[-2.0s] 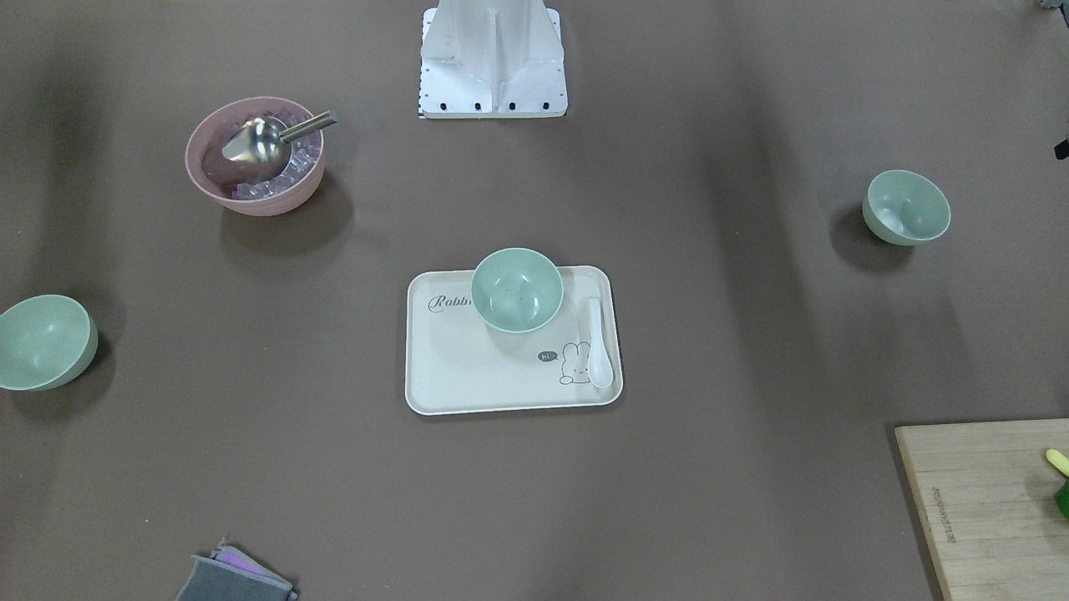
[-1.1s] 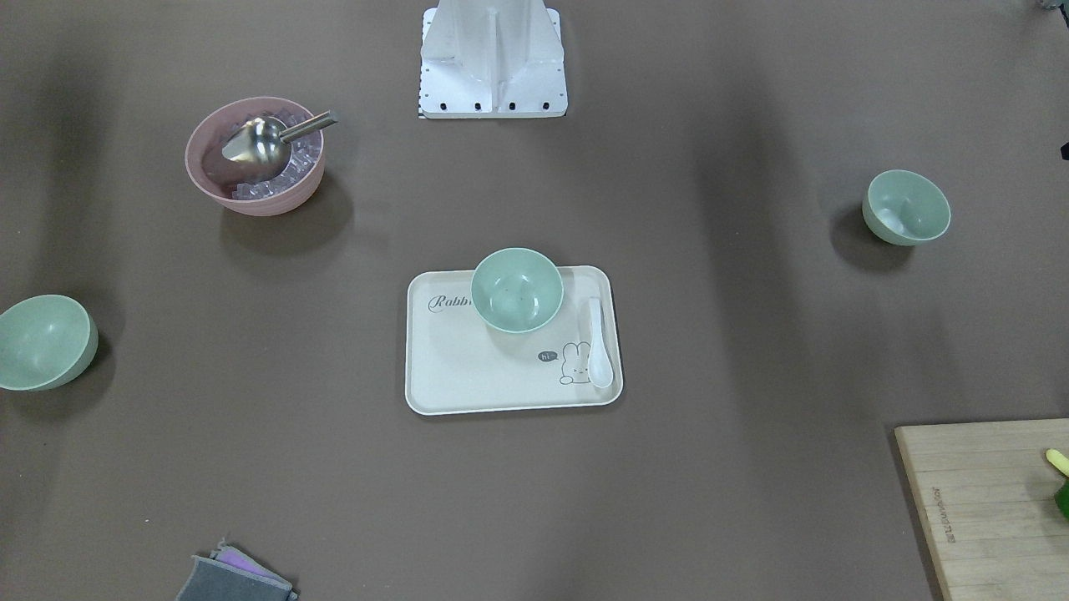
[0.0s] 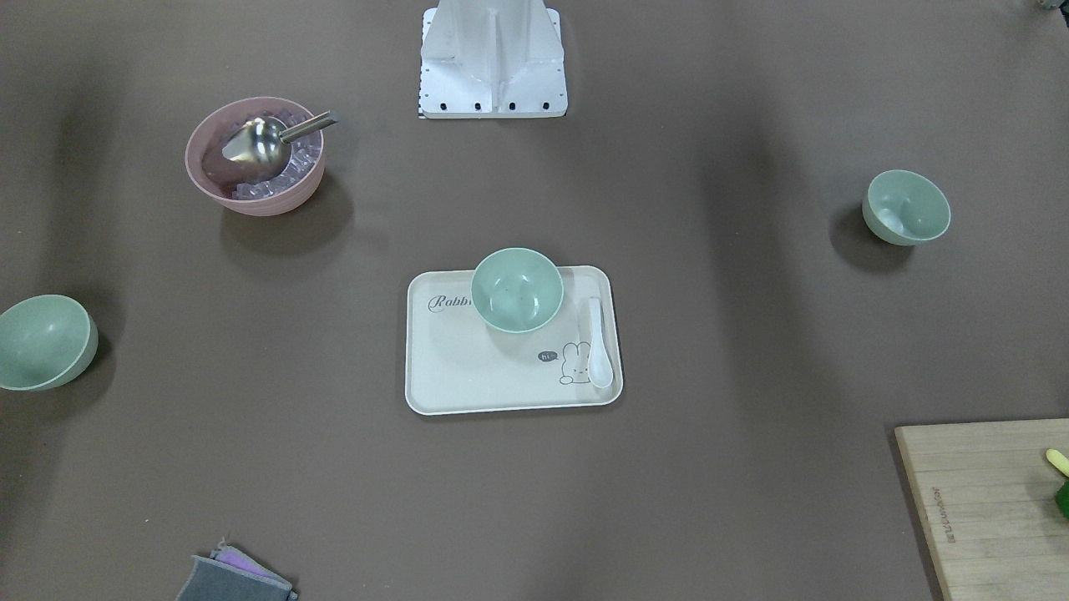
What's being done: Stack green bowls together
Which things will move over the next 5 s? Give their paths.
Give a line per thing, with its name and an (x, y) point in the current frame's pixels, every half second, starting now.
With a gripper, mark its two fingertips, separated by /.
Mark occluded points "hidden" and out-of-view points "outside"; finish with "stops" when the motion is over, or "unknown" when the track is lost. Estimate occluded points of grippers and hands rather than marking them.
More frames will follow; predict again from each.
green bowl: (905, 207) (905, 207) (905, 207) (905, 207) (905, 207) (899, 206) (842, 204) (752, 203) (673, 209) (615, 232) (557, 255)
robot's left gripper: outside outside/(1016, 202) (998, 240)/(945, 223) (972, 240)/(927, 224) (948, 229)/(931, 223) (940, 226)/(935, 224) (899, 205)/(897, 204) (818, 210)/(817, 209) (684, 233)/(682, 232) (586, 247)/(583, 247) (565, 264)/(563, 263)

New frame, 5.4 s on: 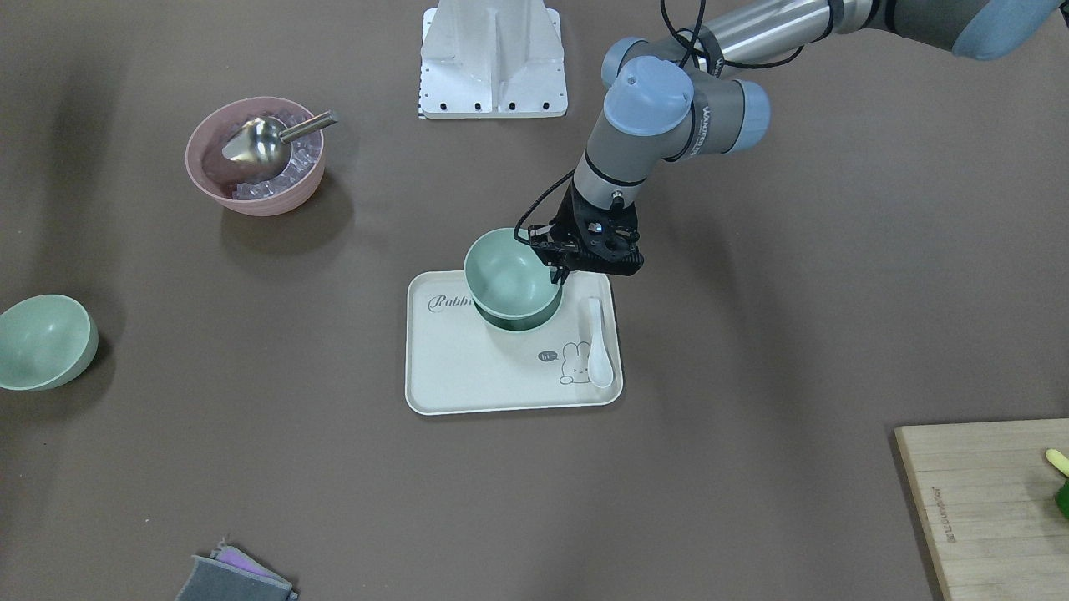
robot's left gripper: (558, 279)/(555, 279) (560, 287)/(557, 286) (562, 289)/(559, 289) (563, 289)/(559, 288) (580, 283)/(543, 279) (660, 249)/(599, 236) (899, 256)/(835, 230) (1011, 241)/(948, 219) (1020, 237)/(957, 215) stops
robot's right gripper: outside outside outside outside outside outside outside outside outside (3, 337)/outside (6, 340)/outside

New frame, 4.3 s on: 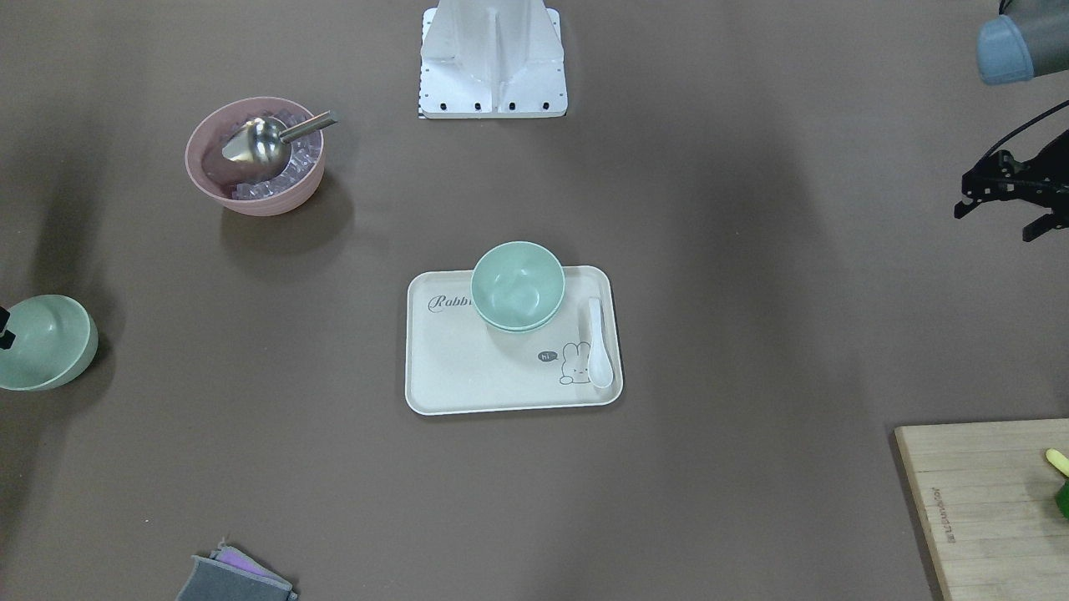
green bowl: (43, 342) (43, 342) (43, 342) (51, 344) (70, 349) (88, 353) (208, 333) (341, 308) (445, 288) (488, 274) (516, 269)
robot's left gripper: (1021, 236)/(958, 214) (1022, 236)/(959, 214) (1025, 233)/(962, 212) (1025, 232)/(963, 211) (1025, 232)/(963, 211) (1025, 233)/(963, 212) (1026, 233)/(964, 212) (1038, 227)/(976, 209) outside/(1044, 207) outside outside
robot's right gripper: (7, 344)/outside (1, 337)/outside (10, 340)/outside (8, 341)/outside (6, 343)/(3, 343) (36, 362)/(32, 362) (187, 369)/(184, 369) (324, 320)/(321, 320) (411, 275)/(408, 274) (463, 252)/(460, 252) (470, 264)/(467, 263)

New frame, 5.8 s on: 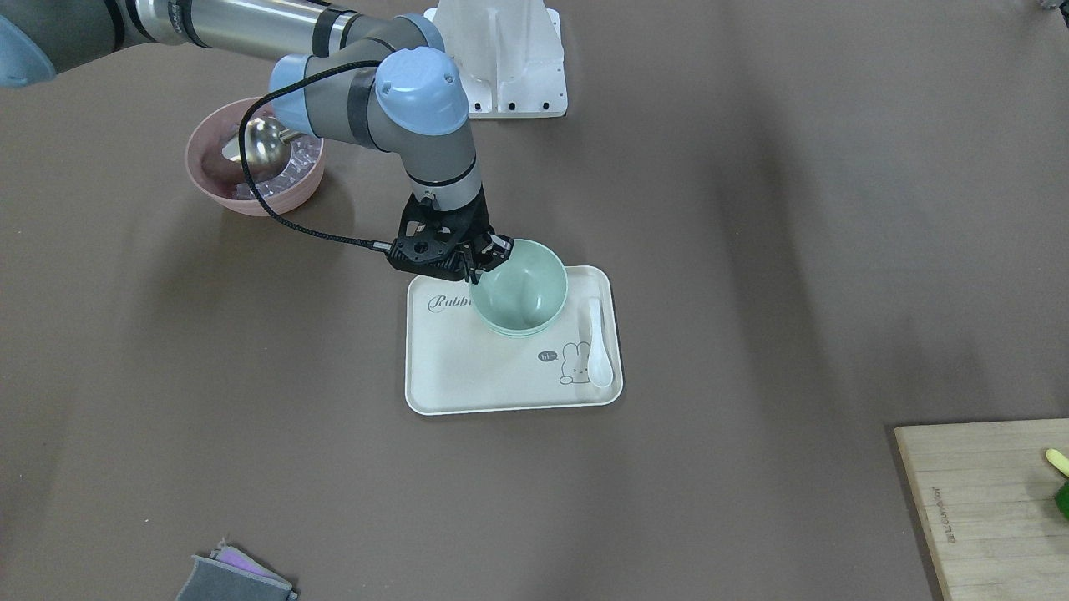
robot's right gripper: (474, 281)/(471, 280) (474, 282)/(471, 281) (474, 280)/(471, 280) (489, 281)/(458, 275) (490, 284)/(431, 273) (404, 298)/(341, 290) (222, 322)/(150, 315) (41, 304)/outside outside outside outside

